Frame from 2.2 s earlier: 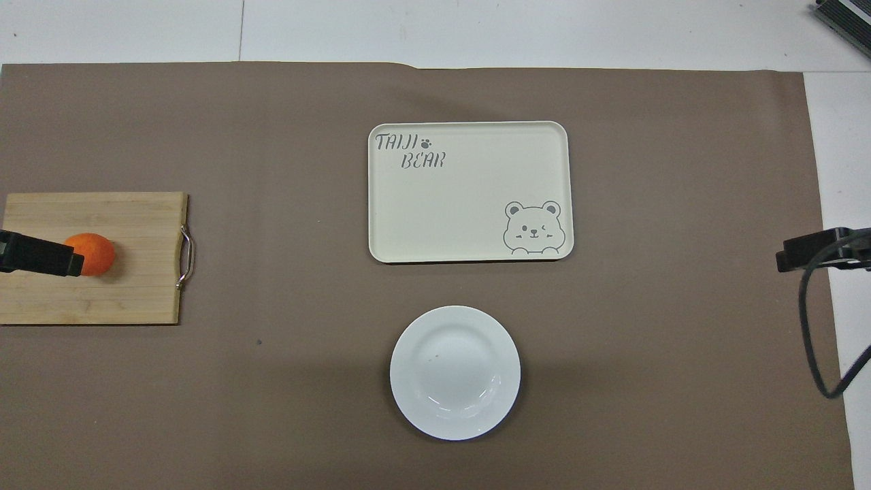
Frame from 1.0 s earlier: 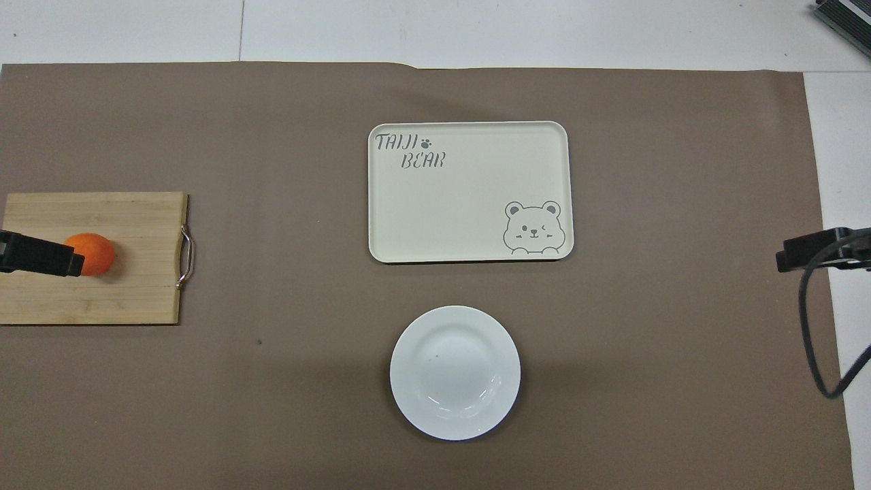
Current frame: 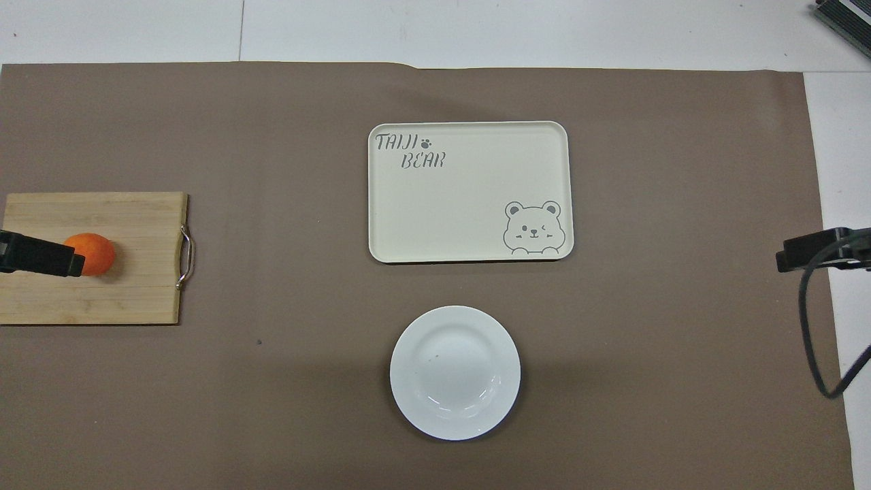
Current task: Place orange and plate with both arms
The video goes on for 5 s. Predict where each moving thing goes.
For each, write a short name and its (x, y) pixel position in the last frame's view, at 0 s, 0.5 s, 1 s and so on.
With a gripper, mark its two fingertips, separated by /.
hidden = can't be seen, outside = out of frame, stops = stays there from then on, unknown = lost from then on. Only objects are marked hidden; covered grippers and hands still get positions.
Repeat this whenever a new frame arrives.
robot's left gripper: (72, 264)/outside (72, 264)/outside (73, 263)/outside (79, 247)/outside (82, 238)/(0, 227) (82, 239)/outside (83, 239)/(1, 228) (82, 238)/(0, 226) (80, 227)/outside (63, 213)/outside (81, 227)/(24, 219)

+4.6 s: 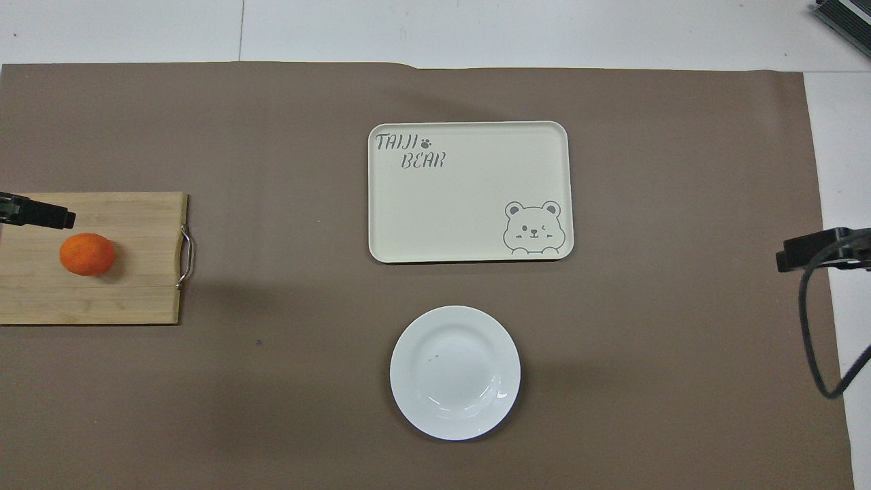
orange: (87, 255) (87, 255) (87, 255) (87, 255) (87, 253) (114, 243) (225, 256) (351, 303) (441, 349) (463, 366) (465, 369)
robot's left gripper: (64, 218)/outside (93, 227)/(38, 220) (102, 242)/(52, 239) (111, 249)/(64, 246) (107, 250)/(67, 247) (138, 237)/(97, 232) (241, 247)/(200, 240) (377, 292)/(335, 287) (463, 346)/(422, 339) (478, 366)/(439, 358) (480, 367)/(439, 359)
robot's right gripper: (867, 262)/(785, 262) (867, 262)/(785, 262) (867, 262)/(785, 262) (867, 262)/(785, 262) (867, 262)/(785, 262) (867, 262)/(785, 262) (867, 262)/(785, 262) (867, 262)/(785, 262) (867, 262)/(785, 262) (867, 262)/(785, 262) (854, 246)/(776, 246)

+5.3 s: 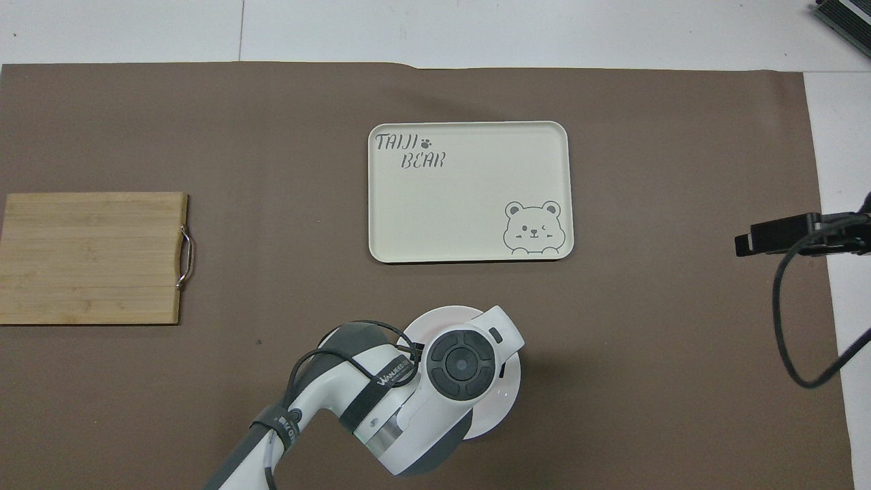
robot's left gripper: (482, 362)/(433, 353) (417, 312)/(362, 307) (292, 265)/(234, 253) (158, 229)/(85, 216) (114, 199)/(34, 186) (114, 234)/(35, 220) (99, 239)/(19, 228) (96, 240)/(16, 229) stops
robot's right gripper: (808, 247)/(739, 246) (727, 254)/(679, 247) (706, 245)/(668, 231) (706, 245)/(668, 230) (704, 251)/(673, 229) (663, 257)/(639, 244) (606, 270)/(584, 261) (570, 308)/(547, 303) (549, 332)/(528, 336) (538, 350)/(518, 355) (532, 357)/(512, 360)

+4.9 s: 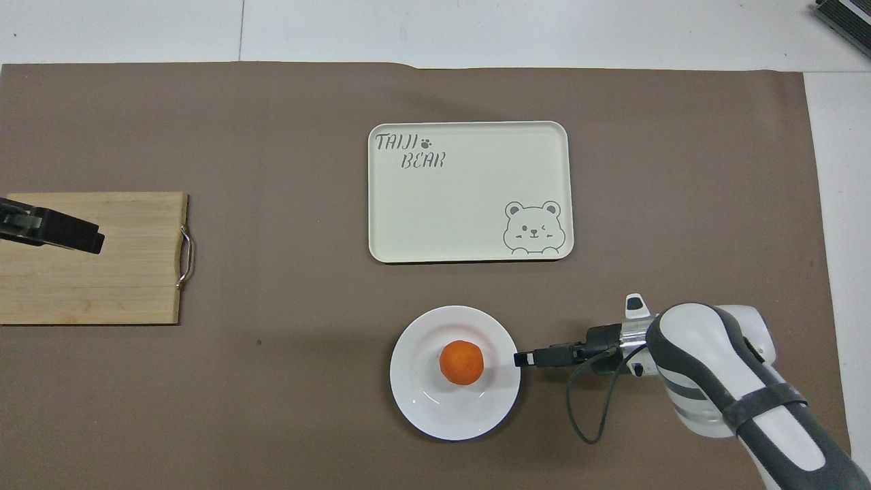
orange: (461, 362) (461, 362) (461, 362) (458, 362) (455, 359) (448, 345) (440, 325) (447, 278) (461, 213) (465, 178) (462, 174)
white round plate: (455, 373) (455, 373) (454, 373) (452, 373) (451, 370) (445, 354) (438, 334) (441, 287) (453, 224) (459, 188) (458, 184)
robot's right gripper: (536, 356)/(516, 359) (521, 361)/(499, 363) (518, 364)/(498, 366) (507, 365)/(499, 366) (503, 363)/(502, 363) (499, 346)/(498, 346) (493, 328)/(492, 328) (502, 289)/(501, 289) (512, 226)/(512, 225) (517, 189)/(516, 188) (508, 189)/(508, 189)

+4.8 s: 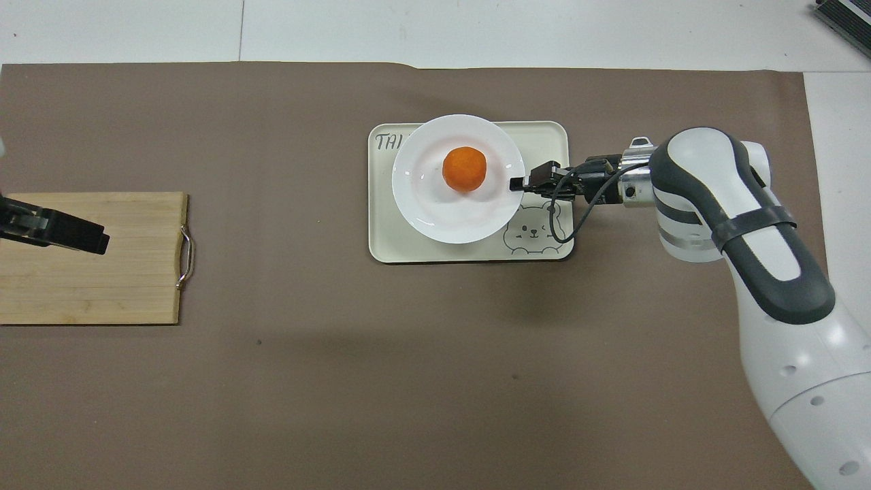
orange: (464, 169) (460, 180) (457, 180) (456, 187) (463, 191) stops
white round plate: (459, 178) (457, 190) (458, 195) stops
robot's right gripper: (512, 186)/(511, 185) (510, 194)/(509, 193) (511, 198)/(510, 197) (511, 201)/(510, 200) (519, 203)/(507, 196) (543, 203)/(518, 197) (566, 188)/(534, 190) (621, 167)/(577, 176) (665, 171)/(613, 178) (740, 176)/(680, 178) (807, 219)/(741, 210)

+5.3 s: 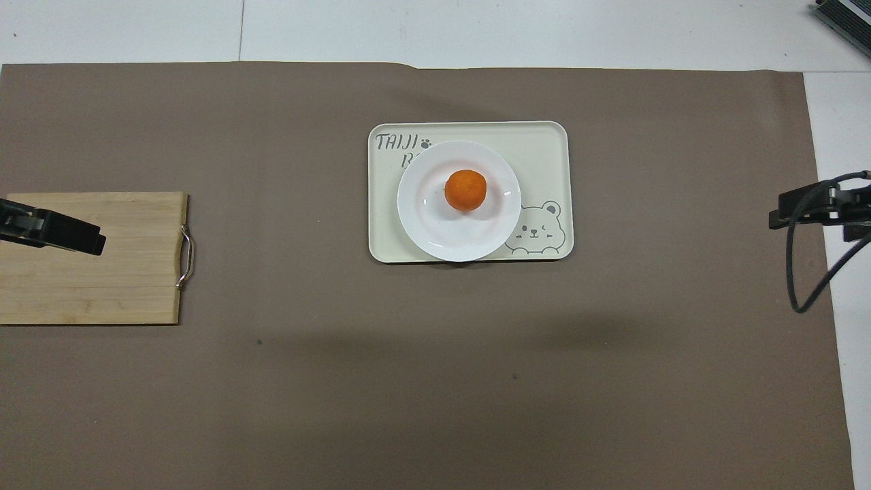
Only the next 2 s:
robot's right gripper: (847, 234)/(777, 222) outside/(821, 261) outside/(807, 268) stops

